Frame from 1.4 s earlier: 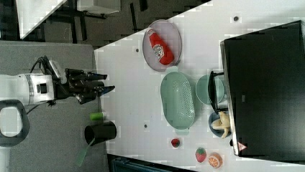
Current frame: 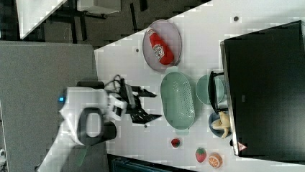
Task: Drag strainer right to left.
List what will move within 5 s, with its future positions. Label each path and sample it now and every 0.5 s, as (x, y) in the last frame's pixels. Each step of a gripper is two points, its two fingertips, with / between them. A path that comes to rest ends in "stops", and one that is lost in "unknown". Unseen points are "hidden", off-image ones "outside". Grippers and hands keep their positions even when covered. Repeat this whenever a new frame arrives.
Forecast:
green oval strainer: (178, 101) (177, 102) (176, 103) (175, 104) (167, 105) (158, 106) (150, 107) (141, 105) (133, 104) (128, 106) (126, 106)
black two-finger gripper: (156, 95)/(162, 115) (163, 96)/(167, 116) (169, 97)/(173, 116) (175, 98)/(178, 116) (166, 99)/(168, 117) (156, 100)/(158, 117) (147, 101)/(148, 118) (138, 98)/(139, 114) (132, 98)/(133, 113) (129, 100)/(130, 115) (126, 103)/(127, 118)

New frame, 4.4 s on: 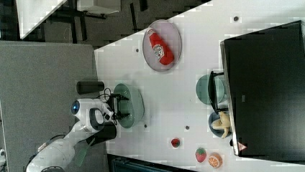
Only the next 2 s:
black two-finger gripper: (129, 99)/(130, 114) (126, 103)/(127, 118) (122, 100)/(126, 117) (115, 92)/(125, 113) (110, 85)/(125, 109)

